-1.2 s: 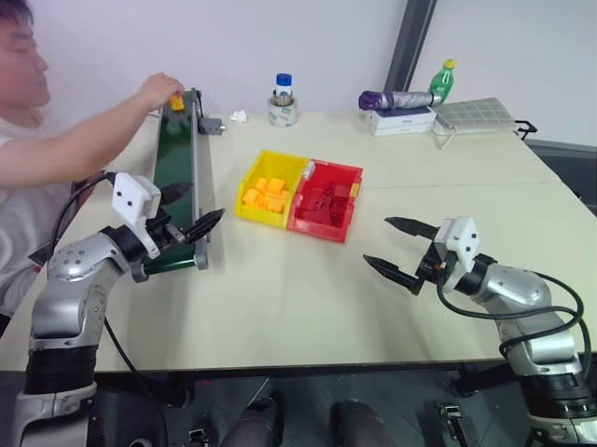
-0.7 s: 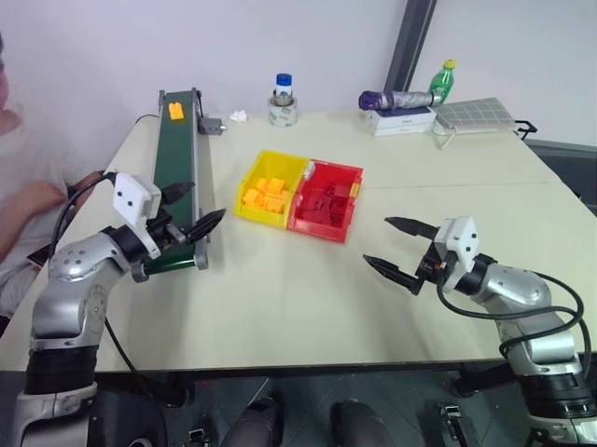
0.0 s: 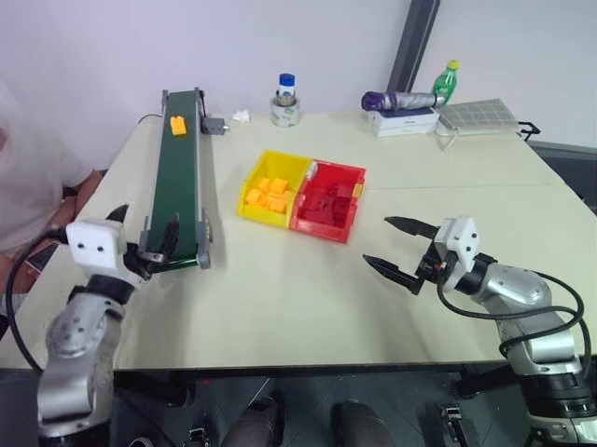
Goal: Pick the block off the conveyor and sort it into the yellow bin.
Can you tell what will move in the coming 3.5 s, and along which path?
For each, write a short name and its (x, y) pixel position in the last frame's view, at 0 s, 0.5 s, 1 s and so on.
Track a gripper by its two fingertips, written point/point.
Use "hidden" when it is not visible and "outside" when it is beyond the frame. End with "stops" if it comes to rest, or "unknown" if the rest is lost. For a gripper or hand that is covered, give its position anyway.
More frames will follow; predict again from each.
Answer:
yellow-orange toy block: (177, 125) (176, 137) (176, 150) (181, 163) (179, 179) (176, 192) (205, 183) (252, 165)
left gripper: (128, 204)/(177, 213) (98, 230)/(153, 227) (95, 223)/(150, 219) (108, 205)/(160, 201) (134, 198)/(182, 197) (154, 196)/(189, 196) (193, 187)/(212, 185) (239, 168)/(259, 167)

